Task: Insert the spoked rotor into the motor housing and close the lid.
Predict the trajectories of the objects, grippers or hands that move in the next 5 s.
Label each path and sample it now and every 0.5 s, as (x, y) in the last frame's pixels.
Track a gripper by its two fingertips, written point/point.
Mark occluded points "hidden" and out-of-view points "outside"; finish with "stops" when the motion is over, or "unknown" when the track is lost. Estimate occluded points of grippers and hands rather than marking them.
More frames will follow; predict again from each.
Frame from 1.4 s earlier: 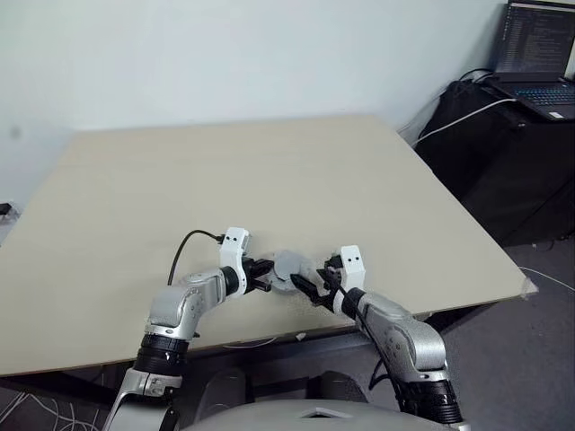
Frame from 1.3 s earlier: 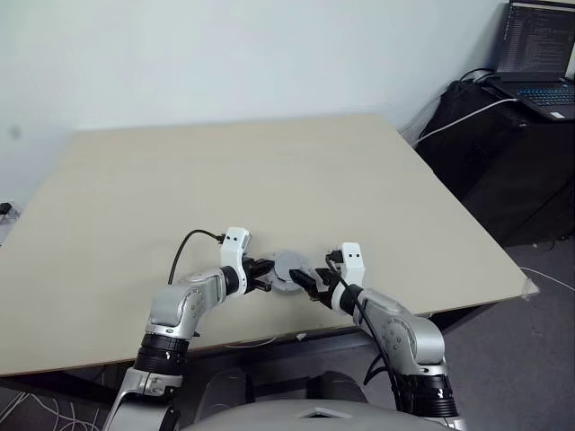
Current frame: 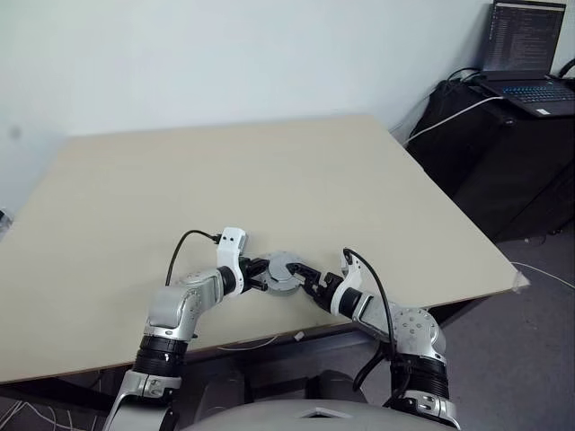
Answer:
round grey motor housing with lid: (282, 272) (280, 272) (277, 271) (276, 271) (275, 269) (272, 265) (261, 264) (248, 266) (246, 275) (243, 272) (227, 269)
left gripper: (270, 261)/(267, 264) (267, 261)/(265, 264) (264, 261)/(262, 264) (259, 262)/(258, 266) (245, 268)/(243, 275) (234, 268)/(233, 280) (236, 267)/(239, 281) (239, 265)/(244, 282) (237, 262)/(241, 276) (237, 264)/(239, 275) (222, 261)/(224, 272)
right gripper: (286, 265)/(296, 277) (285, 268)/(293, 278) (284, 271)/(290, 279) (284, 272)/(289, 280) (285, 270)/(289, 278) (283, 266)/(287, 274) (272, 264)/(277, 273) (260, 266)/(266, 276) (258, 275)/(264, 283) (256, 272)/(262, 281) (266, 268)/(273, 275)

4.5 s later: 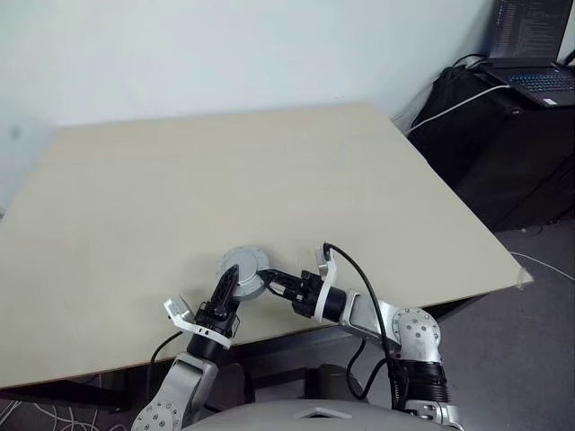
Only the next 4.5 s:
round grey motor housing with lid: (243, 272) (227, 269) (199, 249) (193, 236) (187, 224) (189, 227) (183, 235) stops
left gripper: (237, 264)/(239, 275) (222, 261)/(224, 272) (193, 242)/(196, 252) (187, 228)/(190, 238) (181, 215)/(184, 224) (186, 214)/(187, 230) (179, 230)/(174, 243) (209, 266)/(184, 272) (215, 272)/(177, 271) (215, 264)/(174, 263)
right gripper: (256, 272)/(262, 281) (266, 268)/(273, 275) (276, 270)/(298, 263) (276, 278)/(298, 261) (276, 286)/(299, 259) (278, 287)/(301, 261) (277, 287)/(300, 261) (286, 277)/(314, 257) (319, 268)/(354, 256) (326, 270)/(362, 260)

